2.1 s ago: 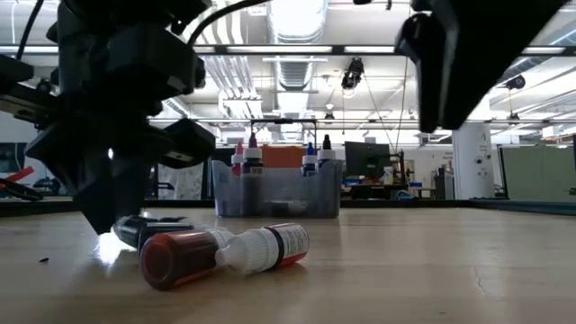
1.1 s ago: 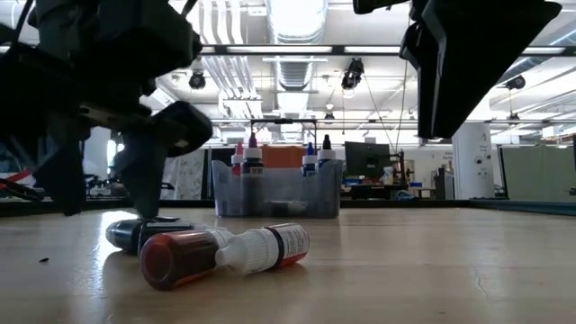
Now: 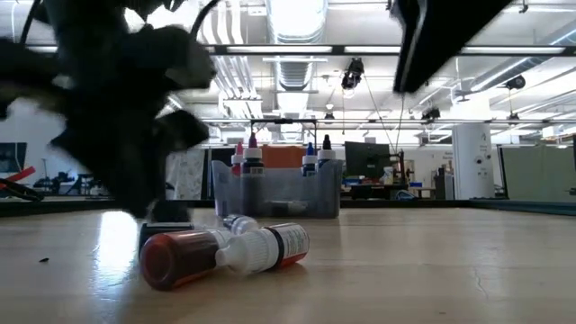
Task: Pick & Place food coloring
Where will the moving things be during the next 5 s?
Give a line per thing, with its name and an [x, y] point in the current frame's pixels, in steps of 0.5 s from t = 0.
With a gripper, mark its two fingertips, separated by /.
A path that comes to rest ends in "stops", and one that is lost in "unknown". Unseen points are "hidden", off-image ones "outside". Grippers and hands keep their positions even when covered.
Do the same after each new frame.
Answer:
dark blue food coloring bottle: [239, 226] [255, 226] [256, 226] [256, 226] [256, 226] [250, 226] [235, 225] [233, 226] [230, 226] [246, 225] [275, 188]
robot's left gripper: [144, 227]/[143, 227] [276, 75]/[276, 75] [263, 110]/[269, 108] [169, 105]/[161, 93] [125, 168]/[100, 161] [103, 198]/[77, 195] [102, 198]/[76, 196] [88, 198]/[66, 187] [100, 195]/[80, 186] [108, 189]/[88, 179] [114, 188]/[95, 179]
robot's right gripper: [410, 92]/[402, 92] [405, 52]/[401, 52] [396, 75]/[395, 73] [318, 107]/[325, 126] [252, 154]/[279, 176] [233, 208]/[270, 216] [250, 234]/[284, 235] [226, 146]/[265, 163] [199, 188]/[248, 201] [236, 233]/[276, 234] [267, 233]/[275, 233]

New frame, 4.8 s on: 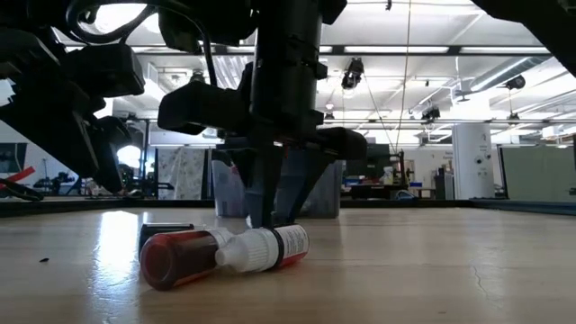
dark blue food coloring bottle: [268, 223] [285, 135] [291, 186] [292, 203] stops
black food coloring bottle: [178, 238] [178, 238] [178, 238] [178, 238] [177, 237] [176, 236] [176, 236] [178, 236] [183, 236] [190, 236] [197, 237]
red-labelled food coloring bottle: [265, 248] [265, 248] [265, 248] [265, 248] [276, 248] [289, 248] [301, 248] [312, 245] [319, 243] stops
robot's left gripper: [114, 188]/[95, 179] [115, 188]/[97, 179] [122, 182]/[108, 171] [134, 170]/[127, 151] [185, 151]/[187, 126] [219, 192]/[224, 179] [198, 239]/[200, 234] [199, 214]/[192, 210] [205, 203]/[159, 212] [216, 226]/[158, 242] [213, 261]/[181, 272]
robot's right gripper: [263, 236]/[280, 235] [273, 154]/[281, 155] [284, 128]/[295, 131] [298, 91]/[316, 96] [395, 141]/[399, 140] [456, 135]/[460, 140] [461, 148]/[464, 151] [460, 152]/[464, 156] [443, 153]/[454, 166] [443, 164]/[453, 173] [454, 179]/[463, 183]

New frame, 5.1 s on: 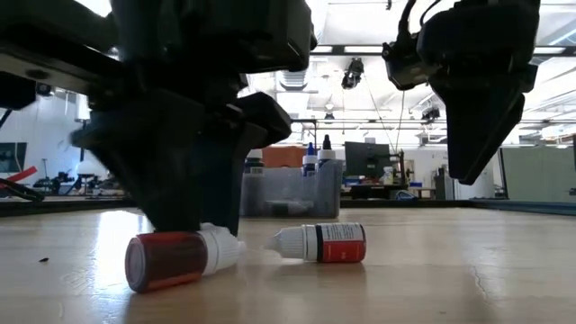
black food coloring bottle: [198, 237] [228, 212] [271, 80] hidden hidden hidden hidden hidden hidden hidden hidden
red-labelled food coloring bottle: [319, 243] [319, 243] [319, 243] [319, 243] [319, 243] [319, 243] [329, 245] [349, 246] [350, 241] [347, 237] [323, 163]
robot's left gripper: [219, 257]/[196, 266] [237, 226]/[233, 229] [281, 80]/[282, 79] [284, 122]/[284, 123] [285, 124]/[286, 126] [261, 111]/[252, 107] [235, 119]/[227, 115] [213, 123]/[204, 116] [213, 116]/[207, 110] [187, 141]/[178, 142] [147, 153]/[139, 153]
robot's right gripper: [455, 180]/[464, 184] [430, 168]/[443, 172] [406, 155]/[422, 157] [398, 155]/[420, 159] [390, 154]/[411, 161] [335, 143]/[341, 161] [327, 207]/[313, 220] [296, 286]/[295, 267] [348, 292]/[352, 282] [346, 288]/[347, 280] [296, 154]/[303, 155]

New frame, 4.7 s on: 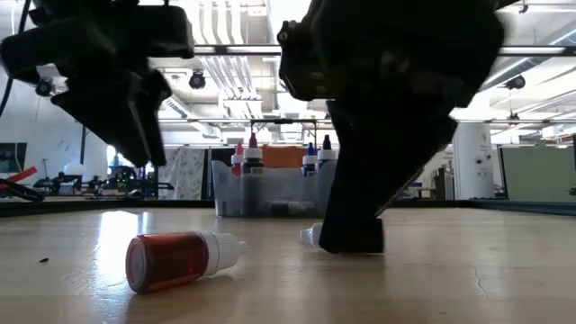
red-labelled food coloring bottle: [346, 236] [309, 115] hidden hidden hidden hidden hidden hidden hidden hidden hidden
orange-red food coloring bottle: [183, 260] [183, 260] [183, 260] [183, 260] [183, 260] [174, 258] [132, 252] [99, 252] [95, 241] [127, 177] [246, 66]
robot's left gripper: [162, 163]/[150, 167] [150, 140]/[144, 137] [163, 133]/[159, 128] [167, 151]/[164, 136] [189, 189]/[199, 175] [190, 239]/[212, 241] [169, 258]/[187, 270] [132, 265]/[134, 277] [121, 268]/[121, 275] [140, 209]/[140, 210] [272, 53]/[273, 52]
robot's right gripper: [323, 262]/[327, 260] [299, 119]/[305, 120] [288, 119]/[304, 123] [338, 103]/[356, 112] [421, 129]/[444, 137] [473, 125]/[489, 132] [481, 127]/[497, 133] [475, 134]/[494, 138] [478, 140]/[496, 143] [473, 140]/[490, 142] [473, 141]/[490, 142]

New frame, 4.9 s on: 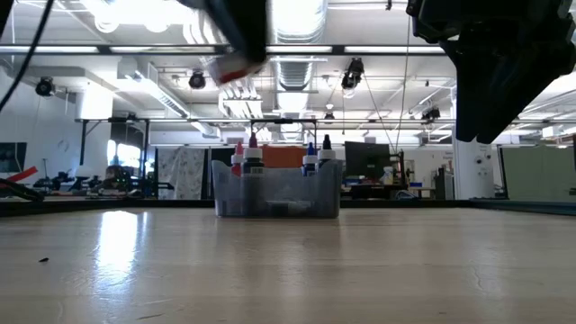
orange-red food coloring bottle: [232, 66] [301, 68] [275, 138] [292, 194] [295, 200] stops
robot's left gripper: [237, 83]/[239, 82] [309, 55]/[310, 55] [286, 127]/[287, 126] [272, 130]/[278, 125] outside outside outside outside outside [130, 85]/[113, 66] [146, 93]/[135, 76]
robot's right gripper: [472, 141]/[489, 142] [480, 158]/[495, 154] [461, 187]/[476, 182] [424, 178]/[443, 177] [381, 60]/[393, 76] outside [427, 1]/[423, 32] [438, 21]/[433, 47] [436, 31]/[433, 53] [435, 63]/[436, 80] [441, 106]/[444, 119]

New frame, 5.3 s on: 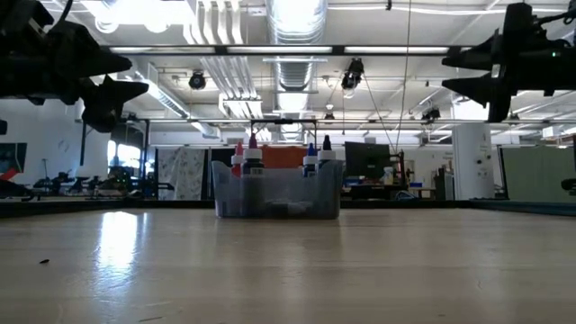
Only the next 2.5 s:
robot's right gripper: [441, 65]/[441, 84] [440, 68]/[441, 87] [469, 32]/[451, 51] [502, 32]/[469, 52] [514, 29]/[477, 50] [514, 29]/[476, 51]

